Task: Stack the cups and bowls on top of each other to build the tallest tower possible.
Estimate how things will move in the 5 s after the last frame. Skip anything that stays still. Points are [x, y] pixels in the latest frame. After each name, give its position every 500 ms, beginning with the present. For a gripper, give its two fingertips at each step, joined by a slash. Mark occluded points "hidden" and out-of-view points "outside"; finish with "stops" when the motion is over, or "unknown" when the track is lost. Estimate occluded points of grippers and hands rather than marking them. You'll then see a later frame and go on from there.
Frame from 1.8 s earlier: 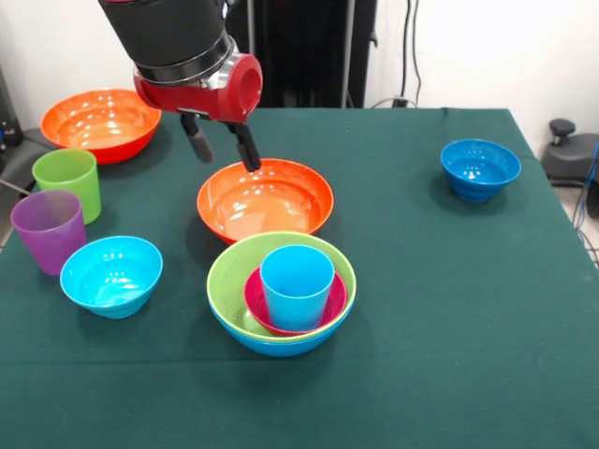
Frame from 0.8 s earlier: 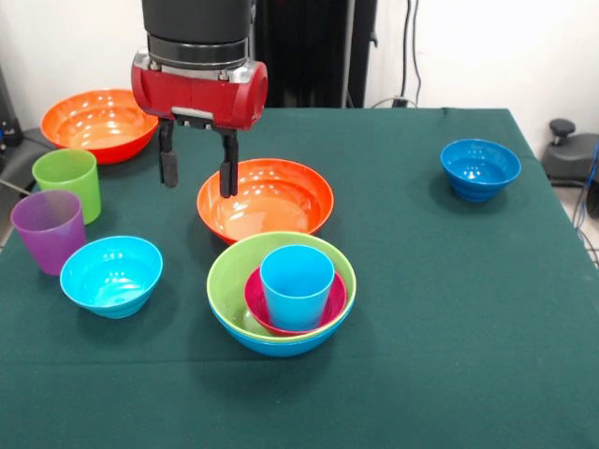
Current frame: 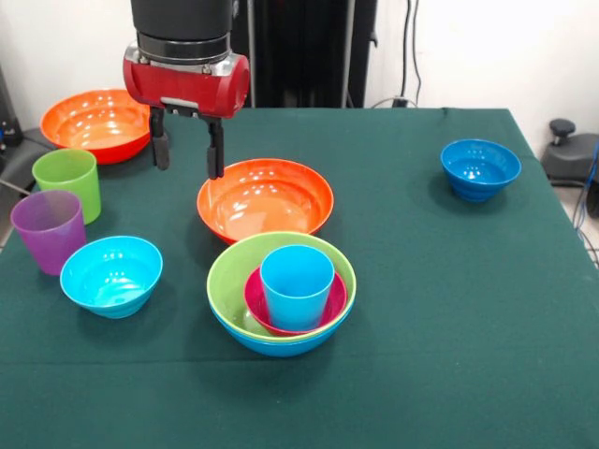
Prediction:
gripper: [212, 176]/[174, 169] [203, 187]/[167, 181] [222, 195]/[188, 191] [215, 184]/[183, 181] [192, 194]/[158, 188] [191, 240]/[152, 232] [202, 267]/[161, 259] [139, 262]/[104, 253] [96, 257]/[67, 248] [131, 269]/[99, 261] [148, 270]/[116, 262]

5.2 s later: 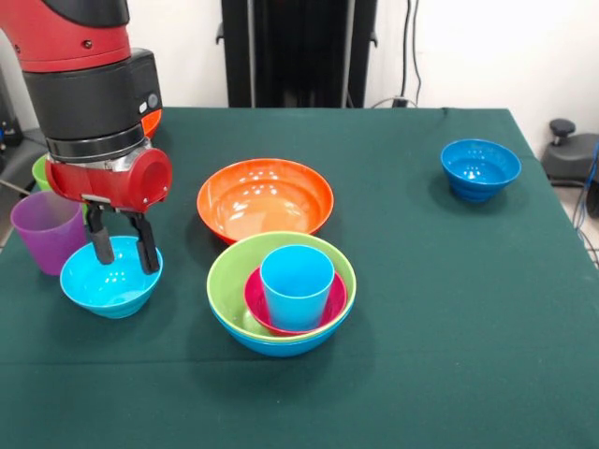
gripper: [151, 270]/[119, 263] [152, 277]/[120, 270] [188, 304]/[152, 298] [209, 307]/[171, 303] [207, 307]/[169, 302] [170, 287]/[135, 281] [122, 263]/[91, 257] [138, 278]/[106, 273] [151, 285]/[118, 281] [155, 285]/[122, 281] [165, 285]/[132, 281]

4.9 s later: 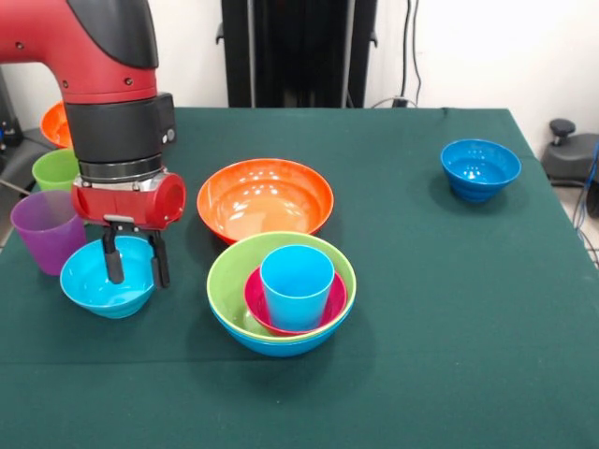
light blue bowl: [111, 276] [111, 276] [111, 276] [119, 270] [116, 271] [103, 275] [96, 276] [98, 268] [103, 240] [110, 221] [173, 215]
gripper: [161, 285]/[129, 281] [171, 284]/[139, 280] [178, 286]/[147, 282] [184, 288]/[154, 284] [175, 287]/[154, 284] [157, 286]/[147, 285] [152, 285]/[145, 284] [149, 280]/[142, 279] [142, 240]/[142, 240] [150, 226]/[150, 226] [221, 222]/[221, 222]

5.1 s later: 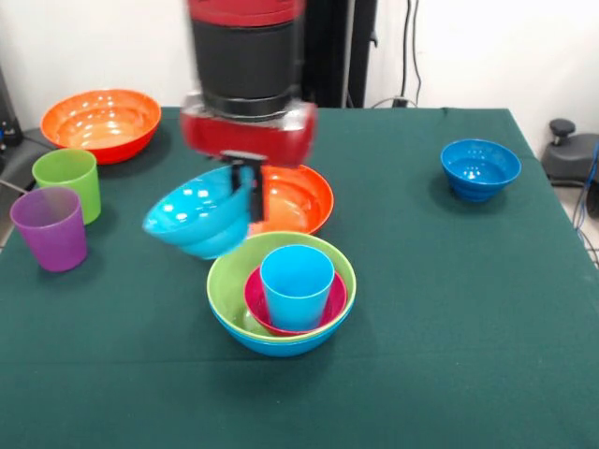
light blue bowl: [199, 213] [303, 173] [313, 163] [249, 159] [220, 179] [244, 220] [234, 224] [223, 216] [234, 209] [246, 208] [255, 218]
gripper: [230, 222]/[230, 222] [334, 196]/[334, 196] [374, 181]/[374, 181] [302, 173]/[302, 173] [264, 193]/[264, 193] [286, 239]/[286, 239] [276, 247]/[276, 247] [260, 240]/[260, 240] [272, 233]/[272, 233] [284, 230]/[284, 230] [296, 239]/[296, 239]

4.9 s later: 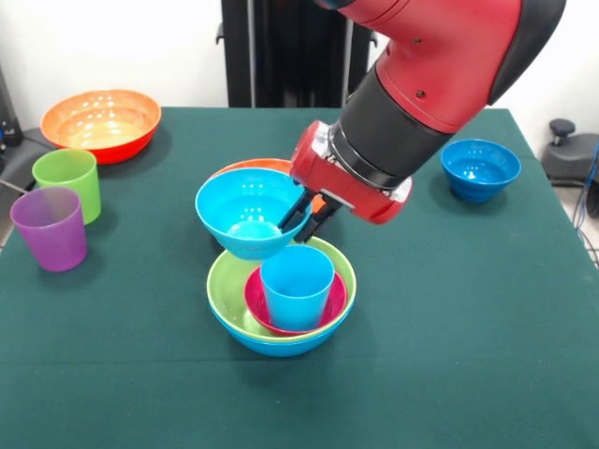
light blue bowl: [253, 212] [259, 232] [262, 241] [281, 248] [302, 242] [309, 242] [299, 245] [294, 239] [274, 268] stops
light blue cup: [297, 286] [297, 286] [297, 286] [297, 286] [297, 286] [297, 286] [297, 286] [297, 286] [285, 298] stops
gripper: [295, 238]/[295, 238] [302, 258]/[302, 258] [302, 265]/[302, 265] [326, 274]/[326, 274] [349, 267]/[349, 267] [351, 267]/[351, 267] [341, 267]/[341, 267] [333, 261]/[333, 261] [337, 267]/[302, 245] [332, 265]/[296, 242] [328, 263]/[293, 240]

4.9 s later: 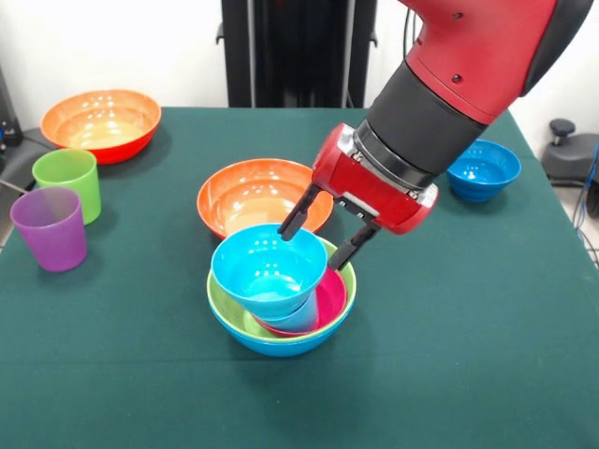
gripper: [329, 264]/[293, 241] [338, 236]/[300, 213] [296, 165]/[252, 136] [233, 128]/[189, 97] [252, 159]/[210, 132] [265, 172]/[226, 149] [265, 177]/[227, 156] [267, 177]/[232, 158] [275, 179]/[240, 161] [279, 180]/[244, 162] [282, 175]/[247, 157]

